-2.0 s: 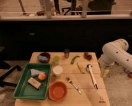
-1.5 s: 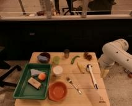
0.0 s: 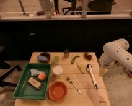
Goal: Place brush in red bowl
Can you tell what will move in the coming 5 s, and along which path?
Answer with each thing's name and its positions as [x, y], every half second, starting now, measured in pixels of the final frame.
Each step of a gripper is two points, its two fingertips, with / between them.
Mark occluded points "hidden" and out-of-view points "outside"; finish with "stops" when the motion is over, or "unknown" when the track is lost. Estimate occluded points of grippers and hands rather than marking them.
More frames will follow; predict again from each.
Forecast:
white dish brush: [92, 76] [92, 76] [92, 76] [92, 76] [92, 76] [92, 76] [92, 77] [93, 76] [94, 75] [94, 71] [91, 72]
robot's right gripper: [101, 76]/[99, 62] [93, 73]/[100, 63] [91, 72]/[100, 65] [88, 73]/[97, 67] [87, 74]/[95, 69] [86, 75]/[94, 70] [88, 75]/[92, 72] [90, 73]/[91, 73] [91, 72]/[92, 72] [91, 69]/[92, 69] [88, 71]/[88, 71]

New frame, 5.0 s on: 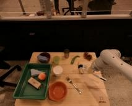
white dish brush: [91, 72] [89, 73] [84, 77] [78, 82] [73, 85] [69, 86] [66, 87] [62, 89] [61, 90] stops
robot's right gripper: [88, 71]/[88, 71] [86, 72]/[86, 71] [86, 72]/[86, 71] [78, 78]/[79, 77] [69, 83]/[70, 82] [68, 83]/[68, 82] [64, 84]/[64, 83] [59, 85]/[60, 85] [58, 85]/[59, 85] [55, 87]/[60, 83] [52, 90]/[63, 81]

